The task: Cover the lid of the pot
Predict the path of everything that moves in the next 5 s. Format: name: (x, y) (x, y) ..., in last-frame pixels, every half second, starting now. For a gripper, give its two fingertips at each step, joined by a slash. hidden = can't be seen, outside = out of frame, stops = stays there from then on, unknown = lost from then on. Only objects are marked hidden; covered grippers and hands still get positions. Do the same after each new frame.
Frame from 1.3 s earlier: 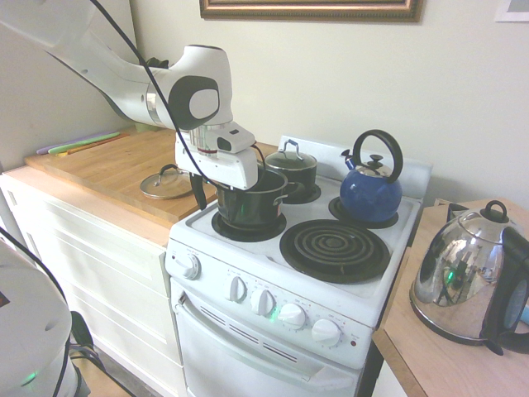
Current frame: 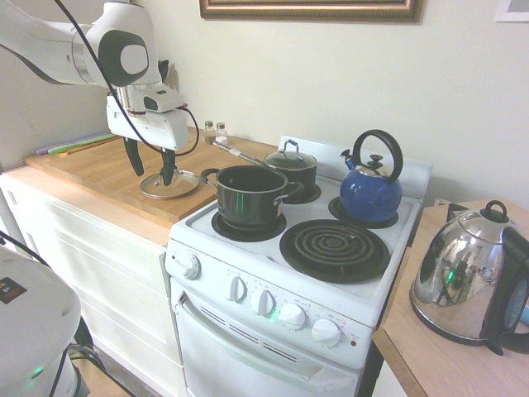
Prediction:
glass pot lid with black handle: (169, 183) (169, 183) (169, 183) (169, 183) (169, 183) (169, 183) (169, 183) (172, 174) (179, 140) (210, 122) (248, 130)
robot gripper: (140, 175)/(167, 185) (148, 169)/(172, 177) (158, 167)/(179, 175) (161, 170)/(182, 178) (161, 173)/(181, 181) (163, 174)/(177, 179) (166, 174)/(173, 177) (170, 165)/(175, 168) (177, 130)/(183, 133) (209, 112)/(215, 114) (247, 120)/(253, 122)

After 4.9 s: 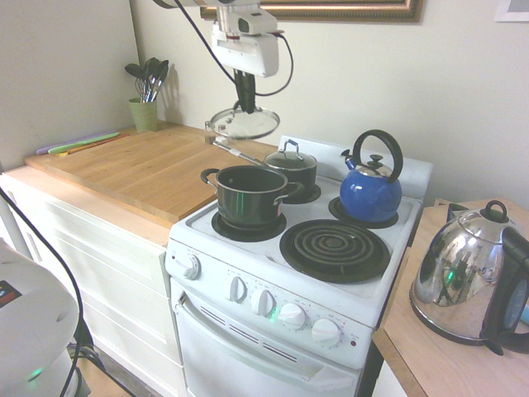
glass pot lid with black handle: (245, 122) (256, 154) (248, 172) (248, 172) (248, 172) (249, 174) stops
robot gripper: (244, 111)/(250, 113) (256, 144)/(261, 146) (248, 163)/(254, 166) (248, 163)/(253, 166) (248, 163)/(254, 166) (249, 164)/(255, 168) (250, 166)/(256, 169) (251, 166)/(257, 169) (251, 167)/(257, 170) (236, 140)/(249, 145) (226, 123)/(245, 130)

